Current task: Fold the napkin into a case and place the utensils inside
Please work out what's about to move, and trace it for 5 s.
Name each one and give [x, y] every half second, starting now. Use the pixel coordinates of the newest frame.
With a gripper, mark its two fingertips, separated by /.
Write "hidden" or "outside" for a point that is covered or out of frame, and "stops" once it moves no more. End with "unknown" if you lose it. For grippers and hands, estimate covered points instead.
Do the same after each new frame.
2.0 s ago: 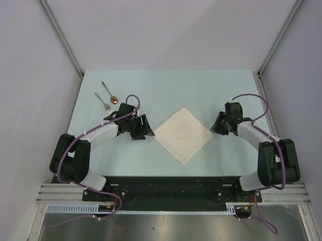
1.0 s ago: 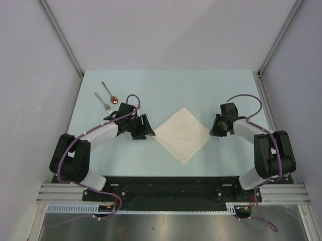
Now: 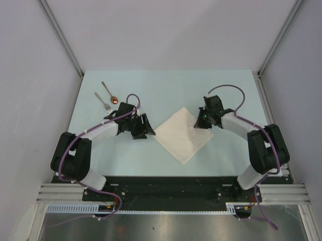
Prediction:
robot's left gripper: [147, 137]/[155, 134] [148, 135]/[154, 131] [147, 134]/[153, 131] [149, 132]/[155, 129] [154, 128]/[161, 125] [155, 129]/[160, 128] [156, 130]/[158, 130] [157, 131]/[157, 131] stops
robot's right gripper: [194, 127]/[194, 127] [164, 122]/[164, 122] [160, 127]/[160, 127] [159, 129]/[161, 129] [170, 131]/[175, 132] [172, 142]/[174, 143] [171, 142]/[174, 143] [173, 148]/[176, 149] [177, 154]/[179, 154] [177, 157]/[179, 157] [178, 160]/[180, 161]

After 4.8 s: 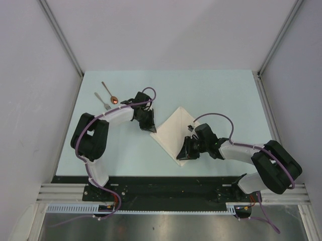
robot's left gripper: [156, 132]/[156, 132] [155, 131]/[155, 131] [152, 133]/[152, 133] [152, 133]/[152, 133] [150, 130]/[154, 129] [149, 128]/[155, 127] [147, 132]/[155, 131] [148, 135]/[156, 133] [149, 140]/[157, 137] stops
robot's right gripper: [177, 158]/[179, 159] [178, 160]/[180, 160] [178, 159]/[180, 159] [175, 128]/[179, 129] [179, 113]/[180, 113] [176, 114]/[176, 114] [179, 113]/[182, 114] [178, 134]/[187, 132] [195, 134]/[206, 135] [205, 134]/[216, 137] [202, 134]/[214, 135]

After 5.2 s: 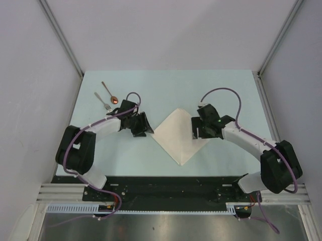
robot's left gripper: [146, 135]/[153, 132] [133, 126]/[139, 122] [147, 139]/[153, 136] [150, 136]/[152, 135] [152, 133]/[152, 133] [154, 131]/[154, 131] [148, 133]/[153, 130] [148, 136]/[153, 132] [150, 136]/[155, 133] [154, 134]/[154, 134] [155, 134]/[155, 134]
robot's right gripper: [194, 137]/[207, 136] [160, 146]/[167, 141] [167, 152]/[176, 146] [162, 148]/[170, 143] [156, 143]/[164, 138] [154, 139]/[161, 135] [163, 140]/[169, 137] [175, 138]/[182, 136] [181, 141]/[188, 139] [177, 149]/[187, 144] [172, 157]/[174, 154]

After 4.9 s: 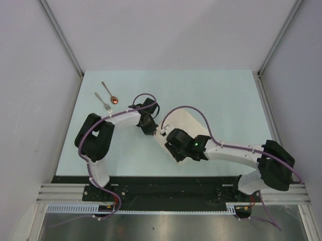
white napkin: [183, 136] [183, 136] [183, 136] [183, 136] [183, 136] [182, 136] [175, 137] [147, 140] [121, 141] [128, 145] [144, 147]
robot's left gripper: [154, 134]/[154, 134] [156, 134]/[156, 134] [156, 134]/[156, 134] [156, 134]/[156, 134] [156, 134]/[156, 134] [156, 132]/[156, 132] [152, 123]/[152, 123] [132, 114]/[132, 114] [109, 105]/[109, 105] [141, 117]/[141, 117] [164, 122]/[165, 121]
robot's right gripper: [174, 157]/[177, 154] [176, 161]/[179, 158] [176, 162]/[180, 157] [178, 162]/[181, 159] [179, 160]/[179, 160] [175, 157]/[175, 157] [168, 157]/[168, 157] [139, 153]/[139, 153] [108, 153]/[108, 153] [142, 161]/[142, 161] [165, 165]/[166, 165]

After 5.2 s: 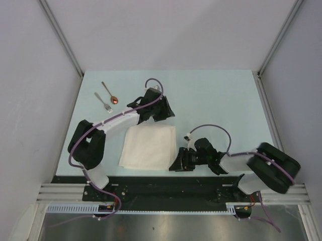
white napkin: [149, 147] [149, 147] [149, 147] [149, 147] [150, 147] [152, 147] [156, 148] stops
robot's left gripper: [166, 117]/[174, 115] [162, 136]/[170, 137] [166, 160]/[173, 162] [166, 165]/[170, 167] [168, 165]/[168, 165] [171, 162]/[171, 162] [180, 157]/[180, 157] [180, 157]/[187, 159] [171, 125]/[179, 126] [172, 113]/[178, 115] [172, 120]/[175, 122]
robot's right gripper: [169, 169]/[175, 170] [183, 155]/[189, 157] [176, 140]/[176, 140] [174, 134]/[174, 134] [174, 133]/[174, 133] [173, 130]/[173, 130] [173, 125]/[173, 125] [177, 125]/[177, 125] [184, 142]/[188, 143] [181, 157]/[185, 157] [181, 157]/[184, 157]

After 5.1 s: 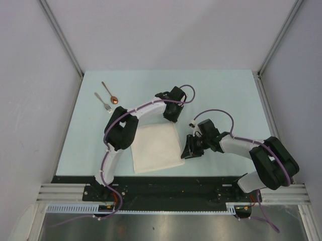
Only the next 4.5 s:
robot's left gripper: [171, 120]/[174, 122] [173, 121]/[173, 121] [174, 121]/[174, 121] [175, 120]/[175, 120] [167, 110]/[177, 113] [106, 110]/[119, 105] [91, 125]/[104, 114] [94, 128]/[106, 116] [94, 127]/[107, 116] [113, 124]/[125, 117]
robot's right gripper: [181, 157]/[184, 157] [182, 158]/[184, 158] [183, 162]/[183, 162] [184, 162]/[184, 162] [189, 159]/[192, 160] [164, 146]/[174, 144] [132, 152]/[143, 150] [135, 155]/[142, 153] [139, 153]/[139, 153] [148, 150]/[148, 150]

